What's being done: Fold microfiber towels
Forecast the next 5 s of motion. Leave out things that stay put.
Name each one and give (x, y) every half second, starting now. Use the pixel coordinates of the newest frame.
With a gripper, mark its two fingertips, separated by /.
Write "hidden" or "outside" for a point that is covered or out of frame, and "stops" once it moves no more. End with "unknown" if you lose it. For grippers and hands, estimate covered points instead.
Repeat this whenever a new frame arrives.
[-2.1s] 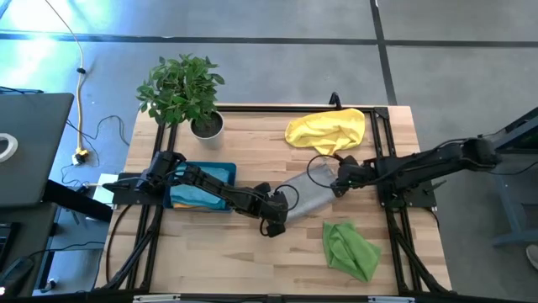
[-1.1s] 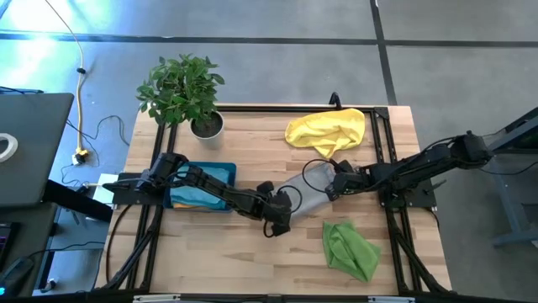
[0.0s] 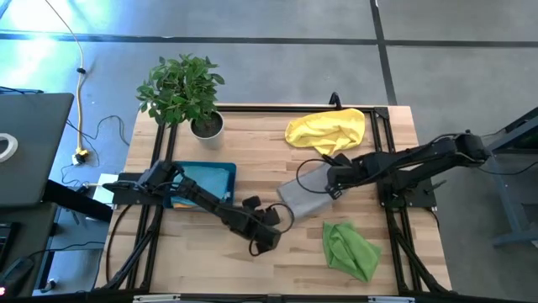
robot's left gripper: (265, 221)/(267, 224) (261, 224)/(263, 228) (256, 232)/(257, 237) (256, 232)/(257, 236) (259, 231)/(260, 235) (263, 229)/(265, 232) (269, 226)/(270, 230) (276, 221)/(277, 225) (281, 218)/(283, 222) (289, 210)/(292, 213) (287, 219)/(291, 221)
robot's right gripper: (338, 178)/(338, 178) (314, 189)/(314, 189) (299, 200)/(299, 200) (295, 209)/(298, 204) (309, 204)/(312, 195) (317, 207)/(321, 199) (319, 197)/(321, 189) (325, 192)/(326, 184) (328, 182)/(330, 174) stops

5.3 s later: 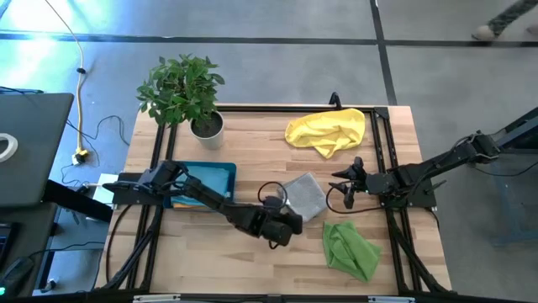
grey microfiber towel: (303, 197) (303, 196) (304, 195) (304, 194) (283, 197) (254, 196) (236, 192) (246, 197) (259, 205) (265, 210) (266, 210)
robot's left gripper: (286, 216)/(295, 218) (287, 208)/(297, 208) (288, 200)/(296, 201) (292, 200)/(292, 200) (277, 200)/(277, 200) (241, 190)/(241, 190) (217, 189)/(217, 189) (255, 201)/(255, 201) (274, 217)/(275, 218) (259, 211)/(260, 212) (258, 203)/(264, 211)

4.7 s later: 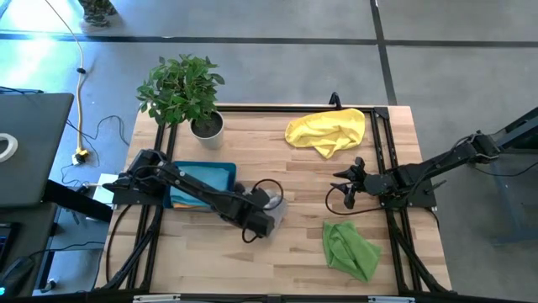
grey microfiber towel: (266, 210) (266, 210) (266, 210) (266, 210) (258, 205) (248, 197) (238, 190) (238, 194) (238, 197) (236, 199) (222, 195)
robot's left gripper: (256, 204)/(259, 209) (263, 219)/(264, 229) (263, 224)/(259, 236) (263, 220)/(258, 231) (260, 225)/(259, 226) (251, 206)/(251, 206) (232, 193)/(232, 193) (240, 192)/(240, 192) (255, 196)/(255, 196) (227, 190)/(227, 190) (206, 186)/(206, 186)

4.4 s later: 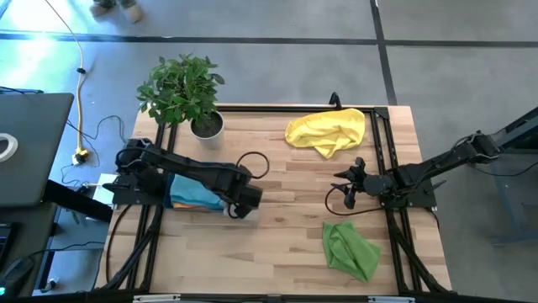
grey microfiber towel: (239, 199) (225, 196) (211, 192) (203, 191) (204, 190) (206, 188) stops
robot's left gripper: (231, 191)/(231, 191) (210, 187)/(211, 187) (196, 183)/(196, 183) (185, 179)/(186, 180) (189, 176)/(196, 180) (187, 175)/(195, 177) (202, 182)/(209, 186) (202, 189)/(209, 193) (228, 177)/(234, 182) (257, 194)/(261, 202) (259, 188)/(263, 196)
robot's right gripper: (331, 184)/(333, 176) (331, 184)/(334, 176) (332, 184)/(334, 176) (332, 184)/(335, 176) (332, 184)/(335, 176) (333, 184)/(335, 176) (333, 184)/(336, 176) (333, 184)/(336, 176) (333, 184)/(336, 176) (333, 184)/(336, 176) (326, 175)/(328, 169)

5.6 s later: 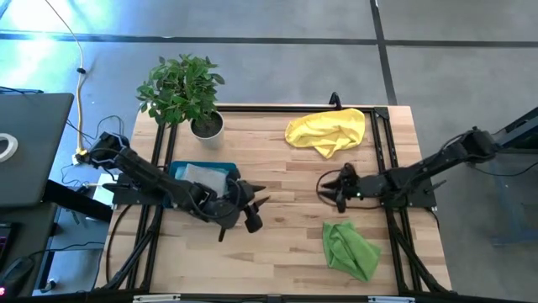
green microfiber towel: (350, 251) (350, 251) (350, 251) (350, 251) (325, 230) (292, 183) (291, 184) (289, 182) (287, 179) stops
robot's left gripper: (266, 188)/(270, 197) (267, 192)/(271, 201) (267, 193)/(271, 201) (267, 193)/(271, 201) (269, 197)/(273, 206) (281, 193)/(285, 201) (290, 179)/(294, 187) (292, 163)/(298, 171) (283, 153)/(290, 160) (269, 152)/(276, 158) (277, 164)/(281, 169)
robot's right gripper: (319, 192)/(321, 186) (330, 232)/(327, 223) (336, 231)/(332, 223) (335, 227)/(335, 226) (320, 207)/(320, 207) (307, 177)/(307, 177) (302, 168)/(302, 168) (293, 165)/(293, 165) stops

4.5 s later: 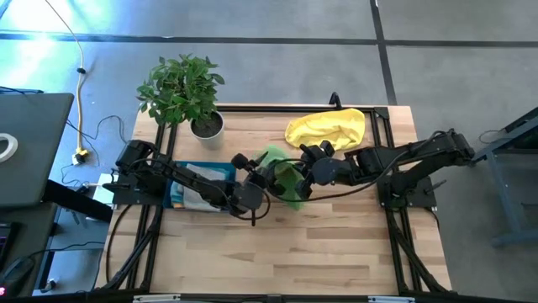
green microfiber towel: (284, 176) (284, 178) (285, 180) (284, 183) (283, 190) (282, 194) (282, 197) (280, 197) (277, 194) (273, 193) (273, 189)
robot's left gripper: (269, 152)/(276, 158) (277, 164)/(281, 169) (276, 162)/(277, 163) (277, 185)/(277, 185) (265, 205)/(265, 205) (262, 219)/(262, 219) (256, 218)/(256, 218) (244, 218)/(244, 218) (243, 220)/(243, 220) (241, 222)/(241, 222) (242, 217)/(242, 217)
robot's right gripper: (293, 166)/(293, 166) (293, 168)/(293, 168) (294, 170)/(294, 170) (295, 192)/(295, 192) (290, 214)/(290, 214) (290, 230)/(290, 229) (290, 235)/(288, 227) (312, 234)/(310, 227) (316, 221)/(314, 214) (315, 218)/(313, 211) (319, 207)/(319, 206)

